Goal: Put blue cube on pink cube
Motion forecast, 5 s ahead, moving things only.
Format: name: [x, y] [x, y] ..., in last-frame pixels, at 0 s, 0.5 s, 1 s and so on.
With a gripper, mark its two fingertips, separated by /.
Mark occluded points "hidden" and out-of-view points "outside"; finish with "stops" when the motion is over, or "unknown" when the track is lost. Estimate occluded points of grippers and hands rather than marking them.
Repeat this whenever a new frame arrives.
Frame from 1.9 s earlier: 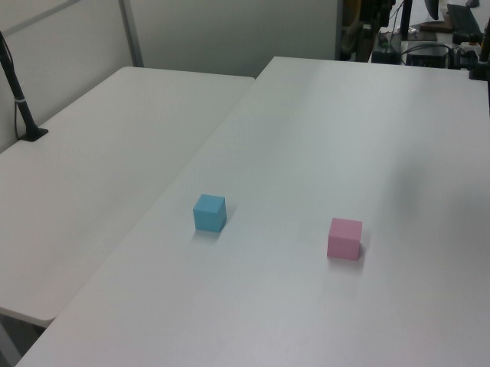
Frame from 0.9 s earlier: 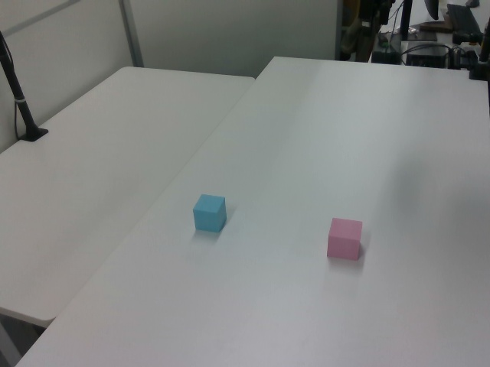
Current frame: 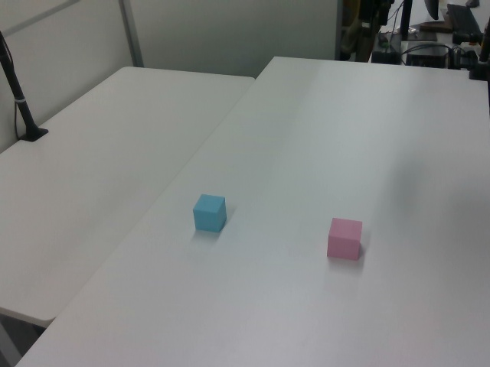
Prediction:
gripper: [383, 26]/[368, 38] [381, 29]/[367, 41] [366, 48]/[357, 62] [331, 73]/[321, 89] [281, 98]/[267, 113] [247, 130]/[232, 148] [238, 171]/[224, 192] [228, 182]/[212, 204] [222, 185]/[206, 207] [219, 189]/[203, 212] [221, 194]/[205, 217]

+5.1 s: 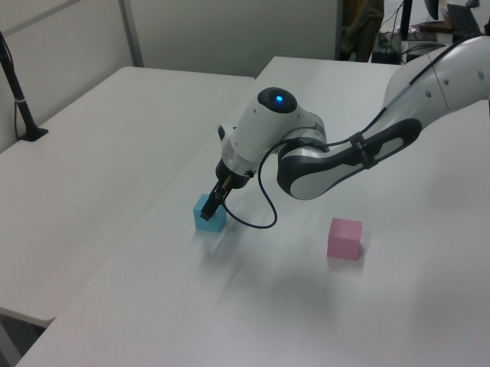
blue cube: [210, 213] [210, 213] [208, 214] [204, 165] [242, 160] [294, 170] [336, 185] [347, 198] [352, 212] stops
gripper: [221, 194]/[205, 217] [219, 201]/[206, 219] [215, 203]/[205, 217] [211, 153]/[200, 166] [249, 150]/[239, 162] [303, 148]/[296, 160] [345, 175]/[340, 190] [355, 187]/[349, 202] [358, 202]/[351, 219] [359, 203]/[350, 223] [358, 198]/[344, 224]

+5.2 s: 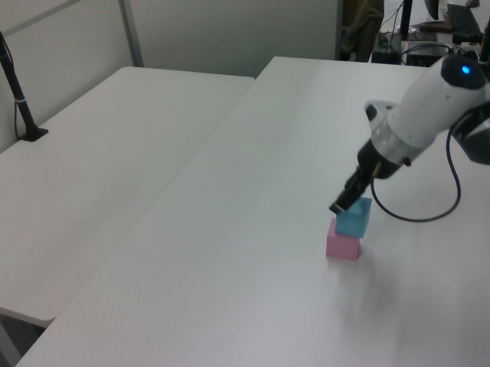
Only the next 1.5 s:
gripper: [349, 185]/[333, 209] [333, 128]/[310, 143] [345, 86]/[332, 106] [359, 51]/[350, 69]

